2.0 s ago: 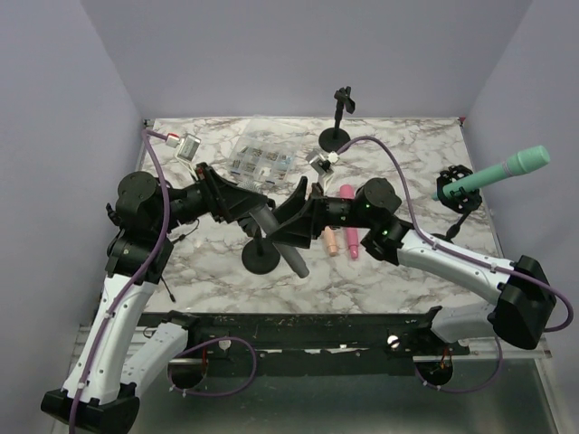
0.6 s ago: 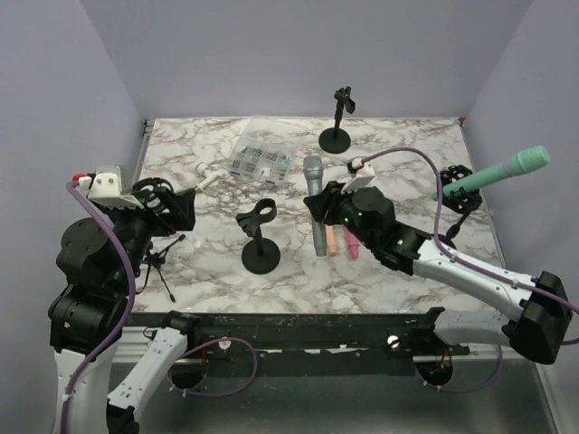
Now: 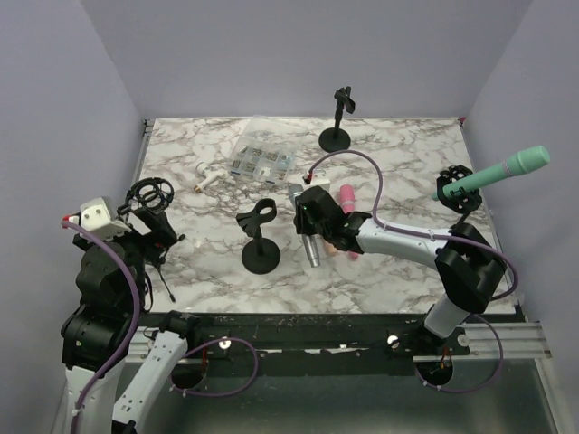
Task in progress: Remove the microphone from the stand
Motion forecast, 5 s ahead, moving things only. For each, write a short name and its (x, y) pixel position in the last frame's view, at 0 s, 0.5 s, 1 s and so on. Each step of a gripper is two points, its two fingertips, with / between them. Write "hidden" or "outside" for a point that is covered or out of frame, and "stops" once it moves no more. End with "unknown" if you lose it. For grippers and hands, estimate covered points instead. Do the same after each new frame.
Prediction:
black round-base stand with ring clip: (260, 239) (260, 239) (260, 239) (260, 239) (260, 239) (260, 239) (261, 235) (275, 205) stops
robot's left gripper: (124, 226)/(161, 211) (129, 249)/(161, 229) (131, 251)/(165, 231) (125, 245)/(159, 226) (139, 242)/(173, 225) (142, 236)/(177, 220) (143, 236)/(179, 222) (141, 232)/(179, 221) (144, 227)/(182, 218) (134, 231)/(172, 225) (138, 232)/(175, 230)
robot's right gripper: (297, 220)/(308, 218) (302, 227)/(313, 225) (305, 227)/(316, 225) (294, 227)/(318, 221) (282, 237)/(304, 227) (259, 293)/(265, 282) (242, 289)/(248, 278) (245, 248)/(258, 235) (205, 263)/(220, 242) (154, 249)/(167, 240) (141, 250)/(151, 245)

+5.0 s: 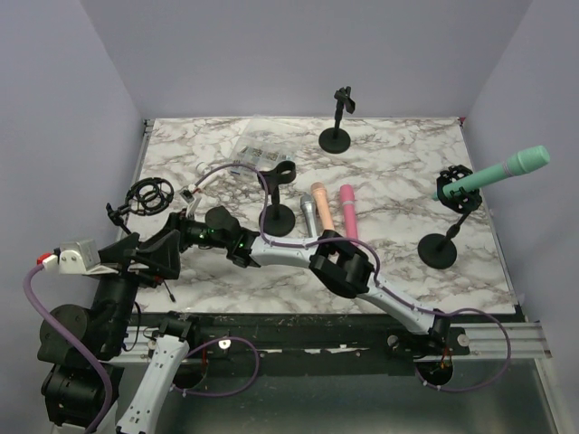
black tripod stand with shock mount: (149, 232) (149, 233) (149, 233) (149, 233) (151, 233) (157, 229) (164, 230) (165, 235) (150, 246) (161, 254) (165, 253)
robot's left gripper: (138, 232)/(175, 230) (138, 233)/(175, 230) (139, 233)/(176, 230) (139, 234)/(177, 232) (138, 236)/(175, 233) (134, 238)/(172, 233) (133, 240)/(172, 235) (133, 241)/(171, 236) (138, 233)/(175, 228) (162, 219)/(196, 215) (173, 207)/(205, 204)
robot's right gripper: (141, 250)/(151, 244) (145, 253)/(151, 250) (144, 251)/(148, 249) (145, 251)/(149, 248) (149, 249)/(152, 243) (154, 241)/(157, 233) (160, 242)/(161, 236) (167, 254)/(173, 227) (204, 250)/(219, 220) (278, 248)/(307, 225) (370, 189)/(409, 193)

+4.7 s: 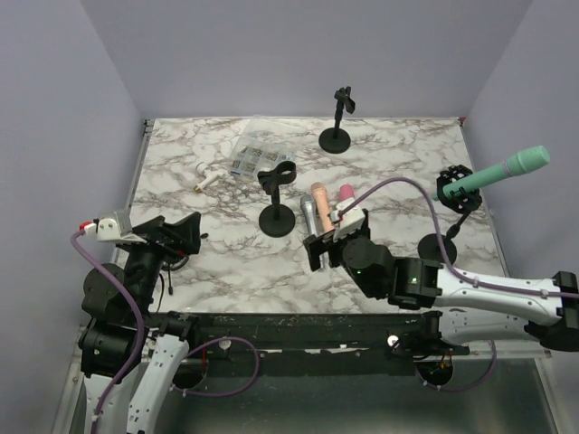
green microphone: (496, 174) (496, 174) (496, 174) (496, 174) (496, 174) (496, 174) (496, 174) (496, 158) (495, 131) (448, 160) (400, 194)
robot's left gripper: (163, 216)/(197, 212) (176, 207)/(208, 205) (175, 207)/(207, 205) (174, 208)/(206, 207) (176, 209)/(208, 208) (180, 211)/(211, 211) (181, 214)/(212, 214) (183, 216)/(213, 215) stops
robot's right gripper: (305, 238)/(339, 222) (377, 181)/(418, 187) (382, 131)/(423, 140) (420, 163)/(459, 179) (445, 164)/(482, 185) (469, 166)/(502, 189) (480, 158)/(505, 177) (496, 148)/(509, 158) (498, 119)/(513, 127) (376, 117)/(387, 112) (353, 183)/(364, 180)

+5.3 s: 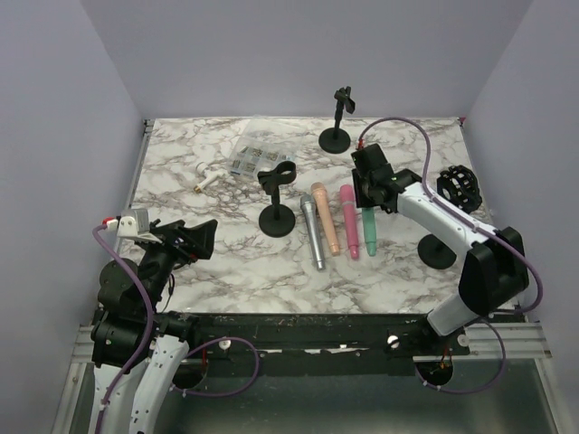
robot's left gripper: (184, 220)/(214, 219) (184, 220)/(215, 219) (183, 220)/(215, 220) (183, 220)/(215, 220) (184, 220)/(215, 220) (185, 221)/(216, 221) (187, 221)/(218, 222) (191, 222)/(222, 225) (195, 221)/(225, 224) stops
robot's right gripper: (363, 200)/(374, 198) (361, 210)/(371, 208) (357, 212)/(372, 209) (356, 188)/(375, 186) (396, 145)/(420, 146) (459, 159)/(484, 164) (472, 177)/(491, 182) (470, 182)/(482, 187) (464, 190)/(475, 195) (461, 195)/(471, 200) (454, 200)/(464, 205)

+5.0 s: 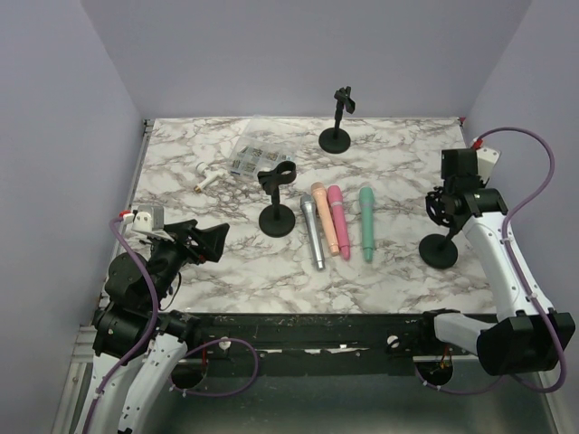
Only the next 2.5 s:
robot's left gripper: (197, 220)/(227, 224) (198, 219)/(228, 221) (214, 223)/(236, 230) (241, 233)/(253, 245) stops
robot's right gripper: (454, 201)/(464, 205) (433, 181)/(464, 192) (371, 213)/(385, 211) (363, 261)/(368, 254) (363, 261)/(371, 258) (363, 260)/(372, 258)

